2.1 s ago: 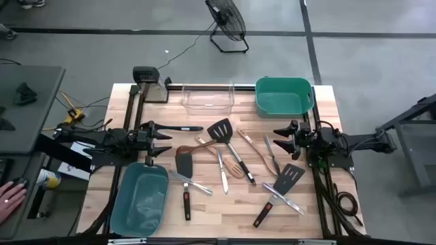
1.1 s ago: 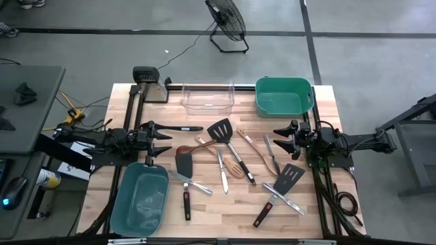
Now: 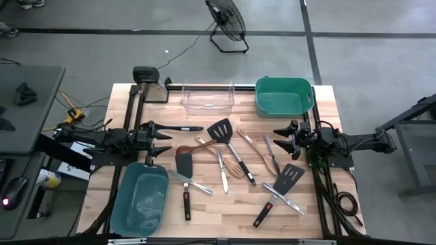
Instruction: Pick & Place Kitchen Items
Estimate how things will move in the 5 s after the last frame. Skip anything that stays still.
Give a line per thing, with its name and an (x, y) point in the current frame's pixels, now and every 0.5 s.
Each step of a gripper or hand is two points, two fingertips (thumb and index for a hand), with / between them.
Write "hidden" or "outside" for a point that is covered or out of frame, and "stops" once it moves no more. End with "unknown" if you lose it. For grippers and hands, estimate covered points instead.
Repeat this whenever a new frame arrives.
robot's right gripper: (273, 141)/(273, 132) (273, 141)/(273, 132) (273, 141)/(273, 132) (273, 141)/(273, 132) (274, 148)/(272, 142) (276, 153)/(278, 148) (276, 162)/(279, 156) (273, 178)/(277, 168) (274, 183)/(279, 173) (272, 186)/(277, 176) (269, 188)/(274, 178)

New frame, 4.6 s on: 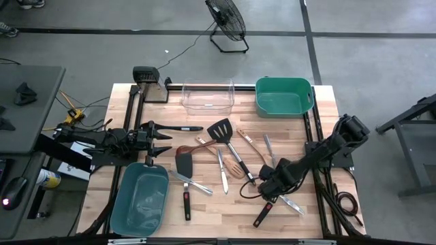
silver table knife: (283, 199) (283, 199) (283, 199) (284, 198) (284, 196) (282, 195) (280, 174) (278, 153) (277, 131) (281, 105) (283, 95)
robot's right gripper: (271, 186)/(277, 176) (268, 188)/(274, 178) (267, 191)/(272, 181) (267, 191)/(270, 185) (268, 189)/(270, 186) (271, 190)/(272, 187) (267, 186)/(268, 183) (265, 154)/(266, 152) (263, 119)/(265, 117) (267, 92)/(268, 90) (269, 88)/(271, 86)

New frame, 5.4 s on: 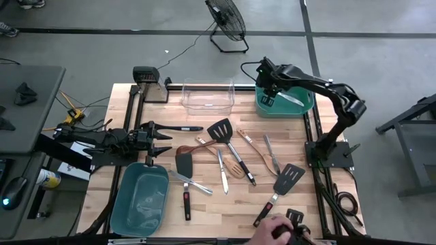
silver table knife: (284, 96) (281, 98) (279, 100) (275, 103) (275, 104) stops
human hand: (289, 234)/(293, 227) (287, 225)/(291, 219) (285, 216)/(290, 212) (285, 214)/(290, 210) (287, 215)/(292, 211) (291, 216)/(295, 213) (302, 230)/(306, 227) (313, 244)/(317, 241) outside outside outside
robot's right gripper: (268, 91)/(269, 89) (265, 94)/(266, 92) (265, 95)/(266, 93) (265, 97)/(267, 95) (266, 97)/(268, 95) (265, 96)/(271, 91) (269, 91)/(276, 85) (275, 99)/(281, 93) (274, 111)/(279, 104) (275, 125)/(280, 117) (279, 132)/(287, 128)

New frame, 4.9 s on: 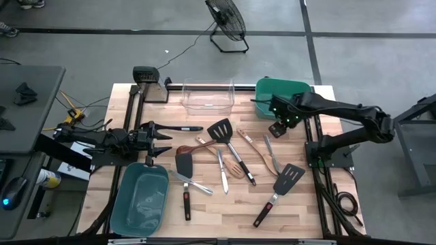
silver table knife: (272, 154) (272, 154) (272, 154) (273, 154) (274, 154) (274, 154) (275, 154) (275, 154) (274, 154) (270, 147) (266, 133)
robot's right gripper: (279, 131)/(286, 126) (278, 136)/(287, 133) (273, 147)/(283, 142) (268, 153)/(276, 149) (268, 151)/(277, 148) (271, 150)/(276, 148) (272, 151)/(275, 150) (273, 151)/(273, 151) (271, 152)/(272, 151) (266, 145)/(266, 145) (262, 128)/(262, 128)

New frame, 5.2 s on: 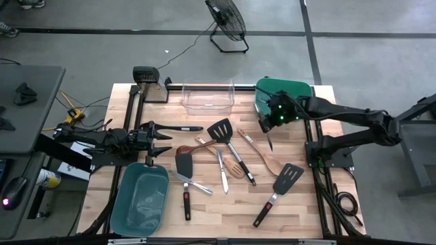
silver table knife: (264, 127) (264, 119) (269, 109) (279, 95) (284, 92) (284, 95) (282, 100) (281, 100) stops
human hand: outside outside outside outside outside (313, 244)/(317, 242) (305, 231)/(308, 226) (299, 220)/(301, 216) (296, 215)/(298, 211) (299, 218)/(302, 213) (305, 223)/(307, 217)
robot's right gripper: (260, 122)/(261, 122) (260, 116)/(260, 115) (263, 107)/(263, 106) (275, 91)/(275, 91) (281, 89)/(282, 88) (280, 93)/(280, 92) (277, 97)/(278, 97) (275, 99)/(275, 99) (276, 100)/(277, 98) stops

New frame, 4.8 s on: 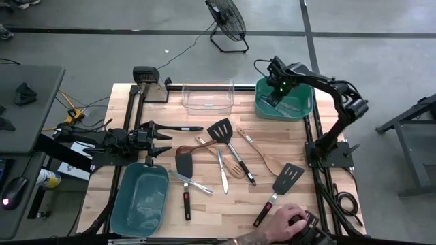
robot's left gripper: (173, 140)/(172, 149) (173, 140)/(172, 149) (173, 140)/(172, 149) (173, 140)/(172, 149) (173, 140)/(172, 149) (173, 140)/(172, 149) (173, 140)/(172, 149) (173, 141)/(172, 150) (174, 143)/(173, 152) (187, 151)/(185, 160) (193, 161)/(189, 173)
robot's right gripper: (276, 98)/(278, 96) (267, 100)/(272, 94) (267, 104)/(270, 97) (272, 123)/(272, 113) stops

